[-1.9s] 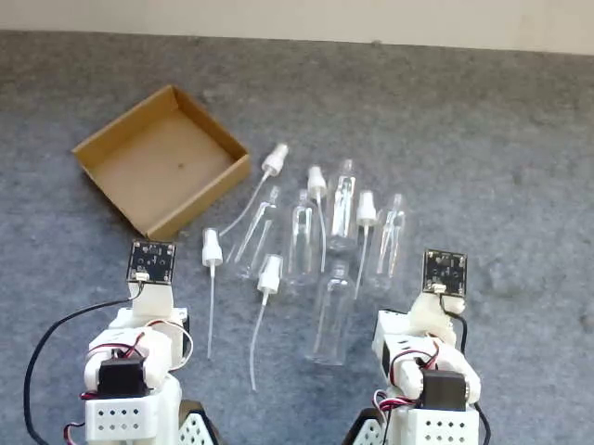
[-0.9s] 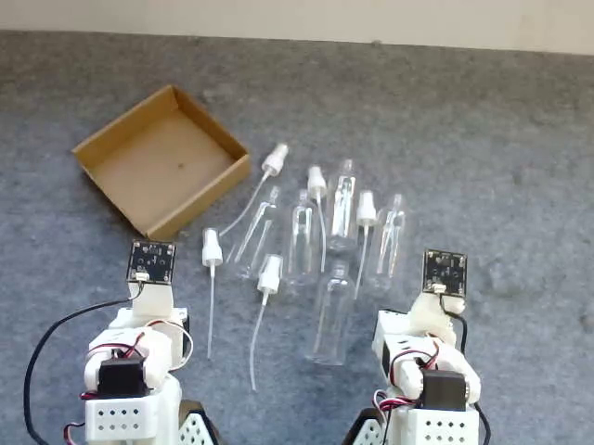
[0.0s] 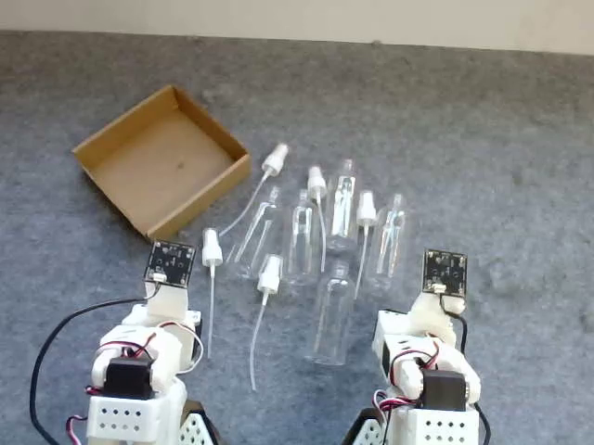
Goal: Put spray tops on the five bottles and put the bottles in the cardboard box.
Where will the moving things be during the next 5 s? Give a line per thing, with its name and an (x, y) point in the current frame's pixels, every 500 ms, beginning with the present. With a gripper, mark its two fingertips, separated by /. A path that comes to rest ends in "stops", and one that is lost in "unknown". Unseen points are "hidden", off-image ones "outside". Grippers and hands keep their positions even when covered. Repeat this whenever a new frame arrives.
right gripper: (402, 321)/(411, 322) (391, 291)/(400, 291) (416, 285)/(426, 283) (440, 275)/(449, 272) (426, 245)/(437, 244) (399, 225)/(414, 224) (382, 220)/(401, 218) (381, 223)/(402, 221) (386, 230)/(406, 227) (391, 236)/(410, 234) (384, 263)/(402, 260)

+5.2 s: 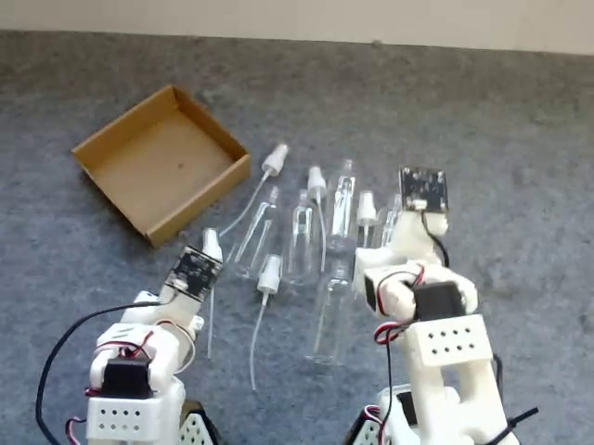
white spray top: (212, 276) (212, 276) (212, 276) (212, 276) (212, 276) (212, 276) (209, 276) (210, 276) (194, 276) stops
left gripper: (169, 312)/(177, 316) (147, 286)/(156, 288) (161, 262)/(171, 266) (208, 235)/(220, 238) (232, 213)/(268, 225) (234, 221)/(281, 239) (236, 217)/(286, 235) (240, 215)/(286, 232) (240, 214)/(278, 231) (240, 216)/(275, 235) (238, 219)/(273, 240)
right gripper: (378, 278)/(396, 276) (373, 285)/(392, 283) (373, 288)/(392, 286) (403, 277)/(420, 282) (422, 275)/(439, 282) stops

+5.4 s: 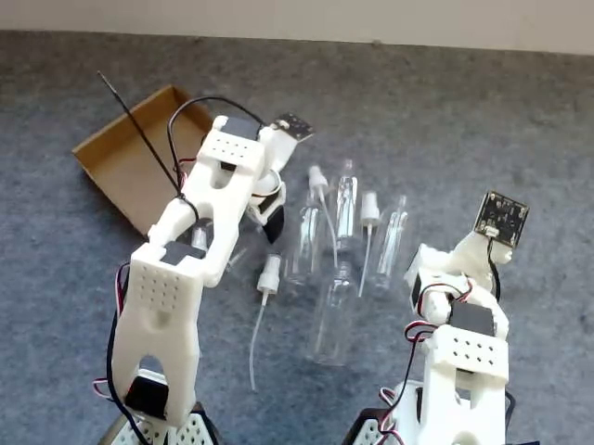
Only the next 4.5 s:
clear plastic bottle: (245, 234) (247, 228) (259, 200) (240, 227) (234, 250) (240, 246) (243, 245) stops
clear plastic bottle: (306, 239) (306, 239) (306, 239) (306, 239) (306, 239) (306, 239) (305, 239) (301, 238) (295, 238) (293, 238)
clear plastic bottle: (346, 207) (346, 207) (346, 207) (346, 207) (346, 207) (346, 207) (345, 207) (336, 207) (326, 207) (323, 207)
white spray top: (324, 203) (324, 203) (324, 203) (324, 203) (324, 203) (324, 203) (323, 203) (317, 201) (307, 199) (304, 199)
left gripper: (238, 221)/(272, 244) (239, 216)/(272, 237) (259, 186)/(297, 210) (234, 205)/(278, 233) (223, 220)/(272, 248) (224, 219)/(276, 243) (223, 225)/(279, 241) (223, 231)/(280, 242) stops
right gripper: (422, 275)/(439, 282) (422, 275)/(439, 282) (422, 275)/(439, 282) (423, 274)/(441, 279) (415, 255)/(435, 257) (390, 230)/(415, 228) (369, 218)/(396, 215) (353, 210)/(381, 208) (347, 217)/(376, 214) (347, 218)/(376, 215)

